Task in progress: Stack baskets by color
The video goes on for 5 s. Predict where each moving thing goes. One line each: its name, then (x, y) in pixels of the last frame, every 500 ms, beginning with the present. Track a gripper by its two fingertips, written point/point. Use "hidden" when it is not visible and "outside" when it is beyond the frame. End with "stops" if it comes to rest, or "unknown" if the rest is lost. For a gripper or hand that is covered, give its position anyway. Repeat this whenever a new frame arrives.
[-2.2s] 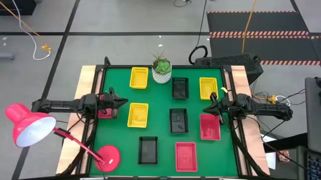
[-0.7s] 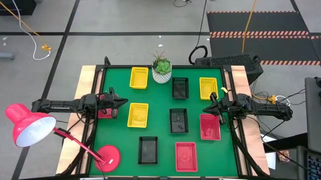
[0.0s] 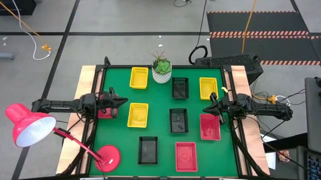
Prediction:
robot's left gripper: (128, 99)/(128, 100) (127, 96)/(127, 97) (123, 85)/(126, 90) (129, 91)/(133, 100) (130, 89)/(134, 99) (131, 85)/(136, 95) (134, 81)/(140, 91) (131, 91)/(135, 101) (131, 103)/(134, 114) (134, 116)/(134, 129) (135, 118)/(135, 129)
robot's right gripper: (202, 112)/(202, 112) (203, 100)/(203, 97) (195, 90)/(198, 82) (184, 92)/(186, 84) (179, 93)/(181, 84) (177, 91)/(180, 81) (179, 92)/(181, 82) (179, 92)/(182, 83) (182, 96)/(184, 86) (184, 98)/(187, 89) (184, 101)/(186, 91)

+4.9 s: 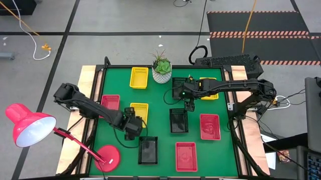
yellow plastic basket: (138, 115) (137, 111) (136, 90) (134, 72) (138, 71) (139, 74) stops
robot's left gripper: (135, 117)/(135, 129) (134, 122)/(134, 123) (136, 102)/(136, 102) (132, 82)/(132, 82) (135, 82)/(135, 82) (135, 85)/(135, 85) (135, 81)/(135, 87) (131, 72)/(133, 81) (118, 92)/(120, 99) (108, 105)/(110, 113) (109, 110)/(111, 117)
robot's right gripper: (184, 101)/(186, 92) (184, 101)/(186, 92) (186, 101)/(187, 91) (184, 100)/(186, 90) (184, 100)/(186, 90) (184, 100)/(186, 90) (184, 100)/(186, 90) (184, 100)/(186, 90) (186, 102)/(187, 92) (187, 101)/(189, 91) (185, 95)/(188, 85)

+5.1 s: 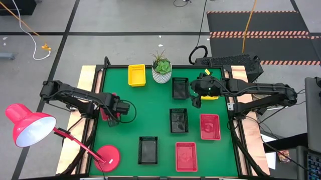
pink plastic basket: (110, 107) (109, 107) (109, 104) (109, 101) (110, 100) (110, 100) (117, 100) (131, 103) (151, 113) (157, 120) (160, 123)
robot's left gripper: (110, 111)/(112, 117) (109, 114)/(110, 118) (112, 118)/(112, 122) (110, 117)/(111, 120) (111, 114)/(113, 122) (110, 107)/(115, 117) (113, 111)/(113, 111) (134, 117)/(134, 117) (141, 121)/(141, 121) (147, 127)/(147, 127) (151, 123)/(150, 123)
robot's right gripper: (185, 95)/(188, 85) (185, 95)/(188, 84) (186, 95)/(189, 85) (185, 94)/(187, 84) (185, 94)/(187, 84) (185, 94)/(187, 84) (185, 97)/(187, 86) (181, 99)/(182, 88) (177, 116)/(172, 104) (173, 128)/(166, 117) (172, 130)/(172, 129)

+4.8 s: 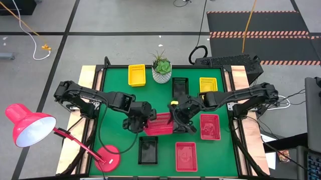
pink plastic basket: (159, 124) (161, 121) (178, 118) (184, 131) (203, 129) (209, 125) (211, 125) stops
robot's left gripper: (147, 127)/(147, 127) (156, 114)/(151, 120) (147, 92)/(147, 104) (139, 86)/(142, 94) (136, 87)/(138, 94) stops
robot's right gripper: (172, 130)/(167, 124) (172, 129)/(172, 129) (183, 127)/(183, 127) (183, 144)/(183, 144) (195, 142)/(195, 142) (200, 137)/(200, 137) (204, 136)/(204, 136) (204, 136)/(204, 136) (205, 140)/(206, 134) (208, 141)/(209, 136) (209, 138)/(209, 138)

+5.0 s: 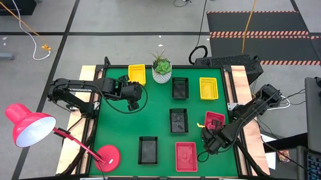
pink plastic basket: (213, 125) (201, 132) (189, 140) (184, 149) (187, 151) (189, 153) (189, 154) (196, 153) (207, 151) (209, 151) (210, 150)
pink plastic basket: (213, 126) (201, 133) (189, 141) (183, 150) (187, 152) (188, 154) (189, 154) (196, 153) (207, 152) (209, 151) (210, 151)
pink plastic basket: (186, 156) (186, 156) (186, 156) (186, 156) (187, 156) (188, 155) (189, 154) (196, 154) (207, 152) (209, 152) (210, 152)
robot's left gripper: (135, 89)/(137, 95) (135, 88)/(138, 95) (135, 87)/(138, 94) (135, 86)/(137, 93) (136, 86)/(138, 93) (137, 86)/(140, 93) (137, 86)/(140, 93) (137, 86)/(140, 93) (137, 86)/(139, 93) (134, 90)/(136, 96) (132, 100)/(133, 107)
robot's right gripper: (209, 138)/(209, 138) (201, 140)/(201, 140) (187, 153)/(187, 152) (183, 164)/(183, 164) (185, 166)/(185, 165) (187, 168)/(187, 165) (186, 165)/(188, 158) (186, 160)/(188, 155) (207, 156)/(207, 151) (207, 154)/(208, 150) (184, 139)/(185, 135)

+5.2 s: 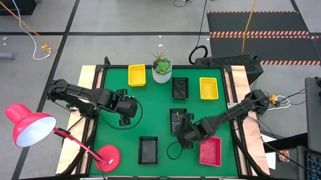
black plastic basket: (179, 120) (178, 121) (177, 120) (175, 102) (179, 83) (180, 87) (181, 89) (180, 89) (180, 90) (180, 92) (180, 94)
black plastic basket: (180, 88) (180, 88) (180, 88) (180, 88) (180, 88) (180, 88) (181, 89) (180, 90) (180, 91) (180, 93) (180, 95)
robot's left gripper: (130, 104)/(131, 111) (127, 113)/(127, 121) (130, 122)/(130, 129) (130, 119)/(130, 126) stops
robot's right gripper: (180, 134)/(180, 129) (178, 136)/(178, 129) (178, 133)/(178, 133) (176, 112)/(176, 112) (178, 94)/(178, 93) (179, 97)/(179, 97) (177, 100)/(177, 95) (176, 106)/(177, 99) (176, 105)/(177, 98) (176, 106)/(177, 100) (178, 107)/(178, 107)

